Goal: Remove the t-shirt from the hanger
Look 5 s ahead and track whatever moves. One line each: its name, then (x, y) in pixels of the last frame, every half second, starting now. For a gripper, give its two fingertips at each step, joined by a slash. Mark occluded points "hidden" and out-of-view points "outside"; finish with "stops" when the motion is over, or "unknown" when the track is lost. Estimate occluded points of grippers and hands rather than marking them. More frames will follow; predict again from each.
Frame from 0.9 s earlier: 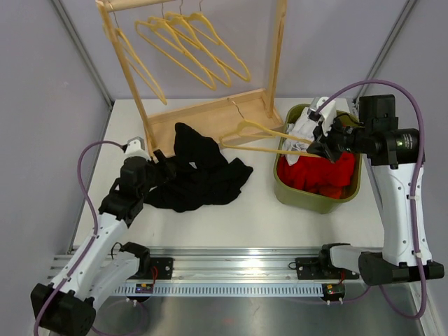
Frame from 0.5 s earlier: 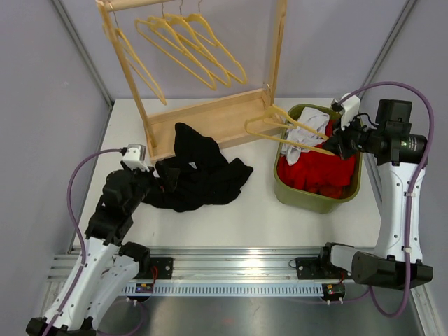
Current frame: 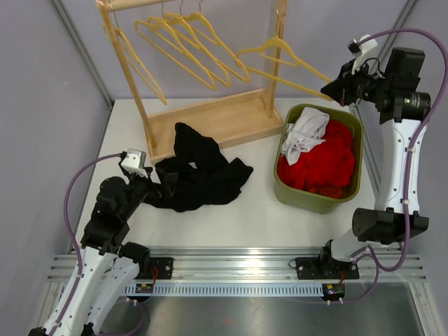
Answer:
yellow hanger: (282, 66) (265, 40) (253, 32) stops
black t-shirt: (198, 176) (198, 176) (198, 176) (198, 176) (198, 176) (198, 176) (199, 176) (201, 175) (206, 173) (208, 168) (216, 161)
robot's left gripper: (153, 168)/(177, 173) (153, 169)/(177, 174) (154, 169)/(178, 174) (156, 170)/(180, 175) (162, 179)/(184, 176) (167, 193)/(187, 182) (177, 204)/(196, 192) (191, 194)/(192, 193) (197, 193)/(198, 192) (206, 180)/(207, 180) (215, 165)/(216, 166)
robot's right gripper: (322, 89)/(322, 89) (302, 62)/(302, 62) (291, 56)/(291, 56) (283, 72)/(296, 64) (296, 102)/(317, 85) (282, 169)/(290, 150) (281, 175)/(288, 155) (281, 176)/(288, 155) (281, 186)/(284, 163) (260, 195)/(259, 171) (235, 184)/(234, 159)

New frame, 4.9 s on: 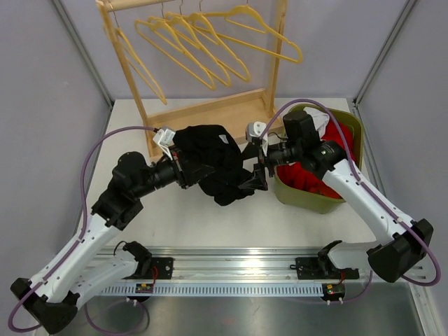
black t-shirt: (215, 160) (220, 169) (250, 160) (294, 121) (339, 91) (347, 95) (337, 114) (329, 133) (325, 140) stops
robot's left gripper: (212, 167)/(213, 168) (224, 155)/(224, 156) (200, 153)/(211, 170) (167, 168)/(189, 180) (159, 177)/(184, 187) stops
robot's right gripper: (239, 185)/(238, 160) (219, 183)/(213, 166) (241, 167)/(240, 164) (287, 122)/(289, 119) (338, 82)/(341, 80) (357, 65)/(360, 64) (329, 119)/(331, 119) (321, 141)/(330, 140) (318, 146)/(330, 138) (322, 147)/(336, 131) (325, 129)/(345, 114)

